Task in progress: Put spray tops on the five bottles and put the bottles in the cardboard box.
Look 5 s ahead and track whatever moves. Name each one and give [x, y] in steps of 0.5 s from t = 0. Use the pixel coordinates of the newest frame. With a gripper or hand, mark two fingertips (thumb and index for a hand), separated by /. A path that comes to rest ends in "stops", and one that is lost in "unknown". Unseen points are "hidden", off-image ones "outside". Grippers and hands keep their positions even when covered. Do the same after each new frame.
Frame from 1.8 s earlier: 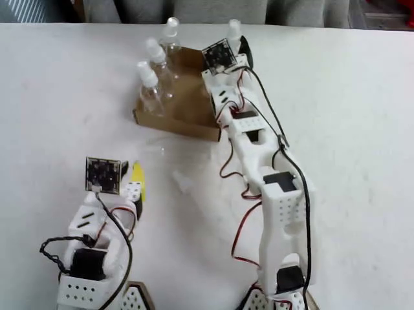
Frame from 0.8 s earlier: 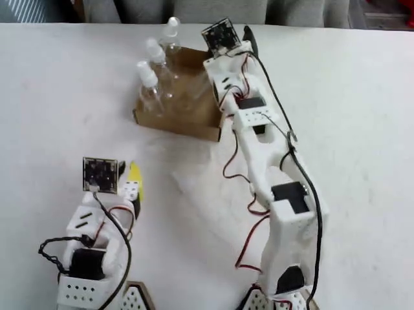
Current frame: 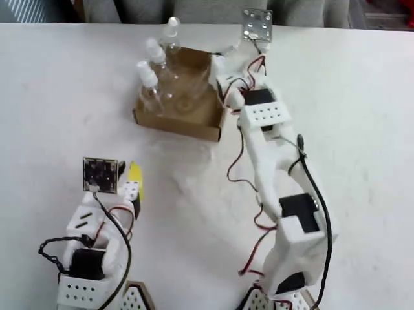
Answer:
clear plastic bottle: [204, 85] [207, 81] [210, 77] [214, 78] [213, 78] [211, 79] [207, 82] [204, 84] [204, 85] [204, 87] [202, 89]
right gripper: [234, 52]/[252, 54] [232, 50]/[248, 59] [234, 49]/[250, 58] [230, 49]/[247, 58] [230, 49]/[246, 58] [233, 52]/[249, 59] [234, 60]/[251, 66] [236, 67]/[253, 72] [232, 79]/[249, 81] [222, 94]/[239, 92] [219, 102]/[236, 99]
human hand: outside outside outside [303, 309]/[295, 296] [292, 309]/[285, 299] outside outside outside outside outside outside

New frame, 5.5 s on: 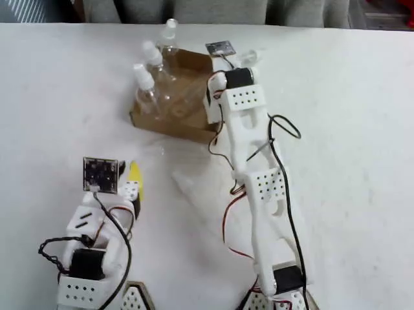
cardboard box: [180, 96] [180, 98] [180, 99] [181, 103] stops
clear bottle with spray top: [148, 93] [148, 96] [148, 99] [146, 102] stops
clear bottle with spray top: [157, 72] [157, 74] [157, 76] [156, 80] stops
clear bottle with spray top: [168, 51] [167, 53] [166, 55] [165, 58] stops
clear plastic bottle: [201, 92] [201, 93] [200, 94] [199, 98] stops
right gripper: [217, 111]/[233, 107] [217, 113]/[233, 108] [216, 116]/[232, 110] [215, 122]/[230, 116] [224, 104]/[241, 100] [237, 77]/[255, 77] [243, 68]/[260, 65] [247, 68]/[262, 58] [245, 64]/[257, 52] [240, 64]/[251, 48] [241, 67]/[250, 51]
human hand: outside outside outside outside outside outside outside [314, 309]/[300, 303] [301, 307]/[284, 285] [293, 306]/[275, 282] [303, 306]/[294, 286]

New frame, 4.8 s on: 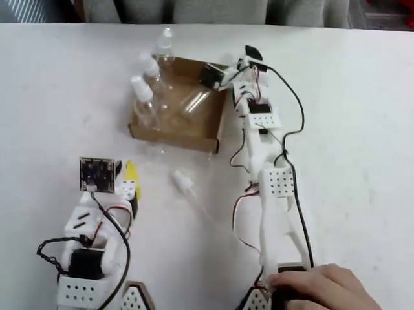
white spray top: [238, 70] [243, 71] [260, 81] [272, 100] [275, 113] hidden hidden [273, 117] stops
right gripper: [238, 65]/[247, 46] [246, 71]/[254, 59] [269, 87]/[279, 79] [278, 109]/[289, 101] [292, 131]/[303, 123] [262, 129]/[276, 121] [221, 108]/[239, 105] [204, 94]/[224, 97] [196, 90]/[217, 102] [193, 93]/[213, 106] [193, 94]/[210, 107]
human hand: [288, 305]/[269, 280] [325, 308]/[332, 294] outside outside outside outside outside outside outside outside outside

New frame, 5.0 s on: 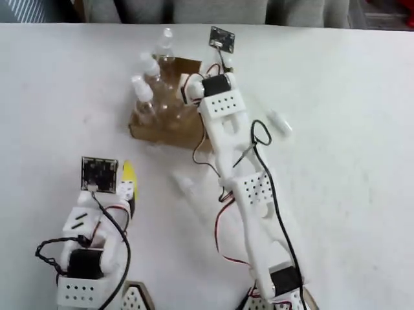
clear plastic bottle: [193, 103] [202, 105] [206, 99] [235, 87] [264, 113] [286, 164] [289, 190] [291, 196] stops
right gripper: [193, 94]/[210, 107] [195, 101]/[213, 108] [197, 95]/[216, 103] [225, 80]/[245, 89] [251, 110]/[273, 115] [266, 169]/[290, 166] [268, 199]/[295, 195] [275, 182]/[300, 174] [275, 146]/[296, 134] [275, 129]/[290, 118] [277, 124]/[289, 115]

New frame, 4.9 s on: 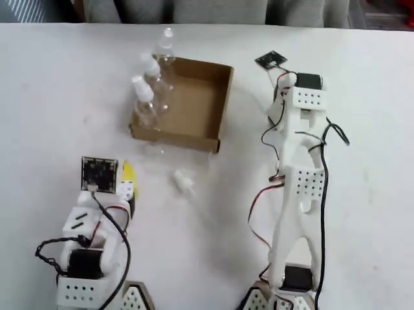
white spray top: [273, 117] [279, 102] [247, 124] [221, 206] [225, 211] [225, 211] [225, 211] [225, 211] hidden [225, 211] [225, 211]
left gripper: [117, 161]/[125, 160] [117, 161]/[125, 160] [102, 168]/[111, 168] [101, 173]/[110, 172] [105, 172]/[114, 172] [124, 168]/[132, 171] [168, 191]/[163, 222] [206, 205]/[196, 247] [222, 200]/[219, 235] [228, 197]/[226, 223] [224, 201]/[222, 225]
right gripper: [275, 128]/[287, 119] [285, 110]/[296, 102] [256, 149]/[267, 140] [230, 221]/[236, 205] [242, 227]/[249, 205] [290, 221]/[303, 211] [341, 223]/[356, 217] [362, 228]/[376, 222] [359, 230]/[373, 224] stops

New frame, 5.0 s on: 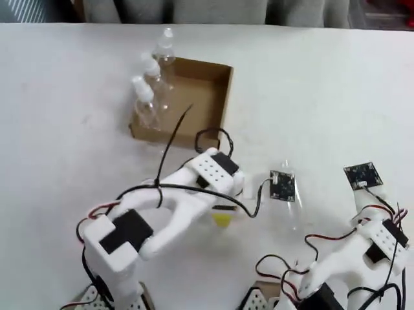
clear plastic bottle: [291, 196] [291, 196] [291, 196] [291, 196] [291, 196] [291, 196] [291, 193] [290, 189] [289, 185] [298, 204] hidden
white spray top: [225, 211] [225, 211] hidden hidden [185, 166] [125, 158] [113, 157] stops
left gripper: [224, 201]/[222, 225] [226, 202]/[224, 225] [229, 204]/[228, 222] [223, 199]/[224, 212] [182, 173]/[190, 186] [121, 177]/[130, 191] [109, 178]/[119, 192] [110, 177]/[120, 190] [111, 176]/[122, 189] stops
right gripper: [356, 228]/[371, 222] [354, 229]/[369, 223] [353, 228]/[367, 223] [341, 221]/[356, 216] [309, 192]/[326, 188] [282, 183]/[302, 178] [278, 176]/[298, 171] [280, 169]/[299, 165] [281, 163]/[300, 159] [285, 195]/[303, 187] [280, 215]/[298, 205]

